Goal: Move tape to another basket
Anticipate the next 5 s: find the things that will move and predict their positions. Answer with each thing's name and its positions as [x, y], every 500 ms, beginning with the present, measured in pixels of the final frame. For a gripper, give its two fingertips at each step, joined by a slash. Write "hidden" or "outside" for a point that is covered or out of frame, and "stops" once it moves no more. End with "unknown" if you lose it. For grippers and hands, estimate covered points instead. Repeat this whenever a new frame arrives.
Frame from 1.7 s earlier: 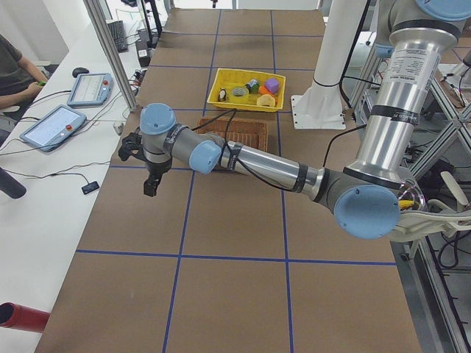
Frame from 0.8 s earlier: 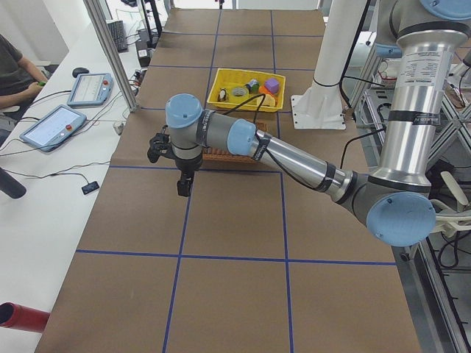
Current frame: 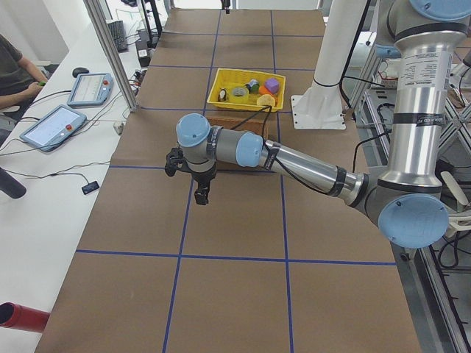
yellow tape roll: [238, 94] [238, 94] [238, 94] [238, 94] [238, 94] [238, 94] [238, 94] [238, 92] [236, 88] [238, 81] [240, 74]
robot's left gripper: [206, 201]/[212, 179] [207, 201]/[214, 179] [210, 200]/[215, 177] [212, 201]/[216, 178] [213, 204]/[218, 181] [215, 208]/[220, 184] [216, 207]/[221, 184] [216, 207]/[221, 184] [216, 207]/[221, 184] [215, 186]/[218, 163] [215, 142]/[215, 122]
robot's right gripper: [228, 15]/[224, 12] [228, 18]/[224, 15] [228, 35]/[226, 31] [231, 63]/[231, 59] [238, 84]/[238, 78] [242, 89]/[238, 83] [240, 91]/[235, 84] [239, 92]/[237, 89] [237, 88]/[236, 86] [233, 82]/[233, 81] [240, 78]/[240, 79]

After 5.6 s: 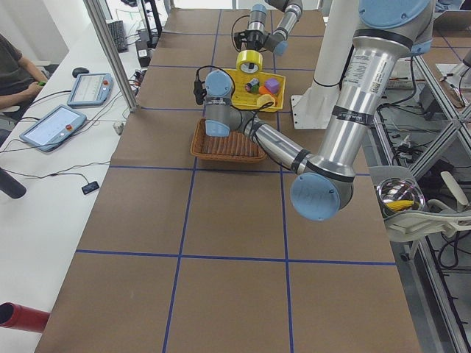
yellow tape roll: [249, 62] [250, 62] [250, 62] [252, 64] [255, 66] [256, 67] [258, 69] [255, 72] [242, 91] [231, 105] [226, 113]
robot's left gripper: [225, 109]/[223, 88] [239, 82]/[234, 62] [251, 71]/[243, 52] [253, 71]/[245, 53] [254, 70]/[246, 53] [253, 69]/[247, 54] [253, 65]/[250, 58] [252, 65]/[250, 61] [238, 78]/[237, 73] [226, 104]/[226, 99] [219, 110]/[218, 105]
robot's right gripper: [249, 70]/[250, 72] [252, 69]/[253, 72] [251, 73]/[252, 76] [252, 73]/[254, 76] [258, 76]/[259, 80] [261, 78]/[262, 81] [259, 76]/[262, 82] [249, 63]/[256, 79] [235, 54]/[239, 68] [221, 44]/[221, 53] [216, 38]/[214, 40]

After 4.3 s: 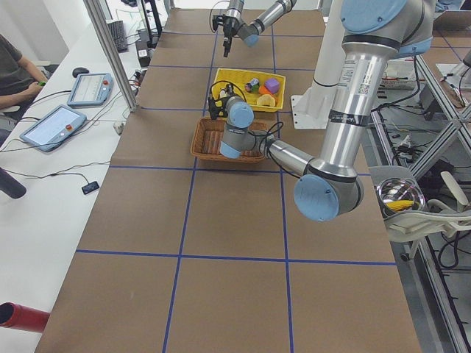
yellow tape roll: [233, 102] [228, 110] [223, 118] [224, 126] [226, 133] [229, 140] stops
robot's left gripper: [230, 95]/[230, 90] [221, 109]/[220, 104] [220, 113]/[219, 109] [233, 124]/[232, 120] [230, 132]/[230, 129] [228, 136]/[227, 132] [226, 139]/[226, 136] [227, 136]/[226, 130] [225, 133]/[226, 119] [210, 161]/[216, 145] [190, 207]/[201, 187]
robot's right gripper: [227, 49]/[227, 59] [218, 39]/[216, 44] [213, 35]/[211, 35] [212, 29]/[210, 25] [215, 30]/[211, 25] [217, 33]/[214, 28] [217, 34]/[214, 29] [217, 34]/[214, 29] [217, 33]/[214, 28] [217, 29]/[214, 24] [219, 21]/[217, 15]

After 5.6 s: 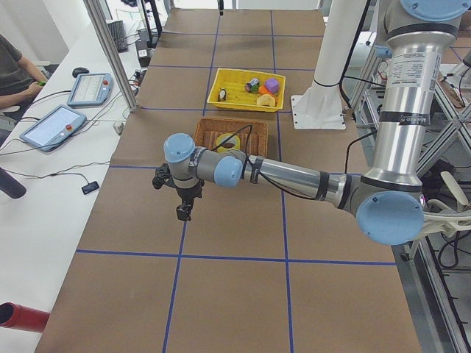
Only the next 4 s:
robot's left gripper: [189, 220]/[199, 199] [191, 226]/[200, 205] [195, 224]/[204, 202] [202, 228]/[209, 206] stops
robot's right gripper: [222, 16]/[221, 11] [227, 16]/[225, 10] [230, 15]/[228, 9] [231, 11]/[230, 5] [231, 8]/[230, 2] stops

